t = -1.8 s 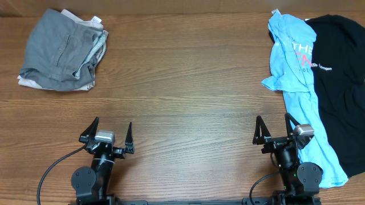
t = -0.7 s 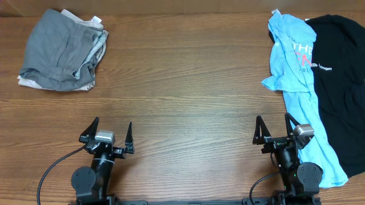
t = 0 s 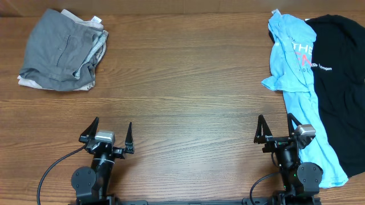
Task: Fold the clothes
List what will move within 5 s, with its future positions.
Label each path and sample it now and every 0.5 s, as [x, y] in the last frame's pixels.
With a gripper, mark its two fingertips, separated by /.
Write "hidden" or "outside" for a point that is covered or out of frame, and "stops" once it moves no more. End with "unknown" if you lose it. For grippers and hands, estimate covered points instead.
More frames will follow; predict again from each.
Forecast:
light blue printed T-shirt: [302, 101] [302, 101] [302, 101] [302, 101] [302, 101] [302, 101] [302, 101] [302, 101] [302, 101] [301, 100] [285, 102]
robot's left gripper: [99, 119]/[130, 123] [98, 119]/[129, 122] [97, 115]/[130, 122] [92, 104]/[127, 112] [93, 90]/[125, 94] [115, 92]/[138, 88] [121, 92]/[142, 88] [124, 87]/[148, 87] [123, 85]/[148, 85] [123, 73]/[135, 73] [110, 53]/[120, 52]
robot's right gripper: [260, 116]/[288, 114] [261, 115]/[290, 112] [264, 115]/[295, 107] [274, 104]/[310, 96] [264, 75]/[295, 77] [252, 64]/[272, 71] [265, 73]/[279, 86] [269, 84]/[281, 95] [273, 83]/[280, 90] [263, 82]/[263, 82] [224, 63]/[224, 63]

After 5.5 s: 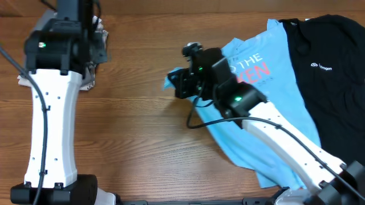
light blue printed T-shirt: [264, 105] [238, 113] [228, 116] [228, 116] [228, 116] [228, 116] [228, 116] [228, 116] [221, 112] [204, 105] [196, 100]
robot's left gripper: [80, 55]/[90, 53] [59, 64]/[70, 60] [73, 66]/[88, 62] [123, 100]/[138, 100] [146, 130]/[157, 131] [145, 105]/[154, 104] [145, 105]/[152, 104] [149, 105]/[152, 105] [129, 91]/[129, 91] [118, 69]/[118, 69] [116, 53]/[116, 53]
robot's right gripper: [168, 77]/[168, 77] [122, 122]/[128, 119] [173, 93]/[199, 94] [232, 82]/[259, 95] [244, 77]/[271, 89] [244, 75]/[271, 87] [244, 75]/[271, 87] [244, 75]/[270, 86] [245, 76]/[270, 87] [245, 88]/[268, 99] [217, 131]/[240, 138]

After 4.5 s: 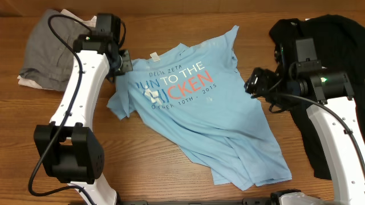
light blue printed T-shirt: [204, 105] [196, 100] [182, 98] [181, 97] [184, 97] [186, 98] [186, 99] [185, 95] [188, 88] [196, 86] [198, 86]
robot's left gripper: [118, 69]/[118, 69] [116, 53]/[116, 53] [106, 45]/[106, 45] [100, 47]/[101, 47] [100, 49]/[101, 49] [99, 46]/[101, 46] [99, 46]/[101, 45] [99, 47]/[102, 46] [105, 56]/[107, 55] [108, 64]/[108, 64] [113, 86]/[113, 86]
robot's right gripper: [245, 88]/[268, 99] [217, 131]/[240, 138] [212, 135]/[230, 142] [215, 115]/[229, 123] [251, 70]/[270, 84] [210, 107]/[235, 111] [194, 145]/[215, 144] [204, 133]/[221, 138] [242, 94]/[256, 105] [259, 83]/[281, 97] [240, 111]/[265, 122]

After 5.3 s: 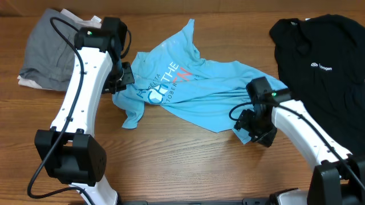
light blue printed T-shirt: [198, 86] [198, 86] [198, 86] [197, 84] [196, 80] [197, 82] [197, 82] [197, 82] [196, 81] [200, 71] [186, 94]
robot's left gripper: [118, 91]/[119, 90] [116, 94]/[123, 92] [116, 95]/[123, 93] [115, 99]/[122, 97] [117, 106]/[124, 104] [131, 111]/[137, 109] [132, 112]/[141, 109] [134, 103]/[139, 101] [134, 102]/[134, 102] [72, 36]/[72, 36] [12, 42]/[12, 42]
robot's right gripper: [239, 131]/[258, 142] [237, 135]/[251, 145] [243, 138]/[244, 138] [258, 120]/[258, 120] [306, 93]/[306, 93] [304, 94]/[304, 94] [303, 94]/[303, 94] [303, 94]/[303, 95] [303, 97]/[303, 97] [345, 70]/[345, 70] outside

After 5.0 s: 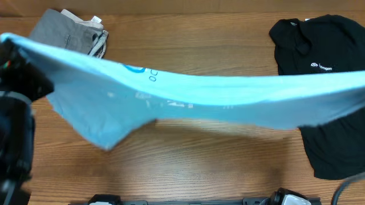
light blue printed T-shirt: [185, 96] [188, 121] [194, 100] [194, 88] stops
robot's left gripper: [7, 46]/[7, 45] [6, 60]/[6, 60] [66, 34]/[67, 34] [107, 10]/[107, 10] [123, 9]/[126, 7] [126, 28]/[131, 27] [116, 47]/[132, 44] [88, 50]/[112, 45] [84, 73]/[108, 68] [105, 112]/[125, 107] [129, 145]/[140, 140]
robot's right gripper: outside outside [344, 52]/[344, 52] [302, 29]/[302, 29] [275, 19]/[275, 19] [268, 27]/[281, 32] [270, 30]/[295, 42] [295, 35]/[328, 49] [307, 80]/[339, 95] [273, 111]/[299, 128] [263, 115]/[286, 131]

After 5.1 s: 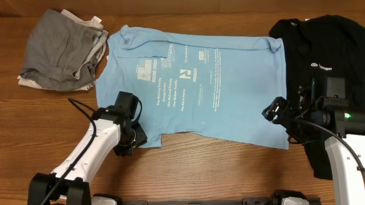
robot's left gripper: [130, 149]/[140, 143] [137, 145]/[138, 144] [136, 157]/[136, 156] [144, 118]/[144, 118] [136, 106]/[151, 100] [124, 135]/[130, 133] [128, 123]/[136, 122] [134, 126]/[137, 126] [128, 124]/[132, 124] [129, 124]/[139, 124] [132, 130]/[132, 130]
robot's right gripper: [263, 113]/[286, 130] [263, 113]/[286, 129] [263, 113]/[286, 129] [263, 112]/[286, 129] [261, 112]/[284, 128] [261, 107]/[284, 123] [262, 104]/[286, 119] stops

